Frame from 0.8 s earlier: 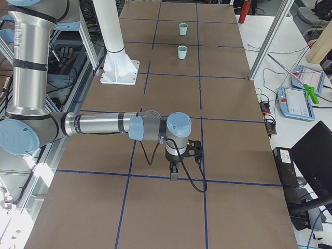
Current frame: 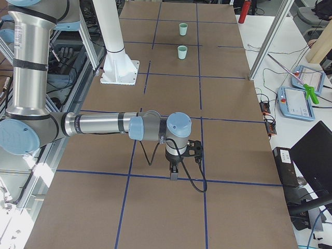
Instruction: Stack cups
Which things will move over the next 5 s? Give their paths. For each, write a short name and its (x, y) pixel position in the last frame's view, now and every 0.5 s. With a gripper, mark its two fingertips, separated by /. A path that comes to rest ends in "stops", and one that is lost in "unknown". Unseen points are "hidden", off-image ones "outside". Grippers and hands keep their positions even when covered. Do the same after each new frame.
right gripper: outside outside (190, 11)/(190, 9) (187, 17)/(187, 15) (184, 23)/(184, 21) (183, 24)/(183, 22) (183, 22)/(183, 21) (184, 20)/(184, 19) (184, 22)/(184, 21) (184, 24)/(184, 23) (184, 28)/(184, 27)

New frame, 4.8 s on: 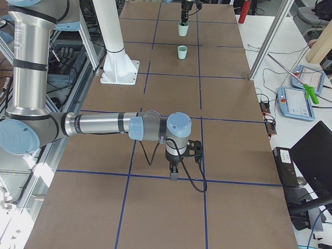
pale green cup: (183, 29) (184, 35) (185, 41) (184, 43) (183, 46) (183, 50) stops
right gripper: (184, 25)/(184, 24) (184, 32)/(184, 30) (185, 38)/(185, 36) (184, 40)/(184, 39) (185, 38)/(185, 36) (190, 31)/(190, 28) outside outside outside outside outside

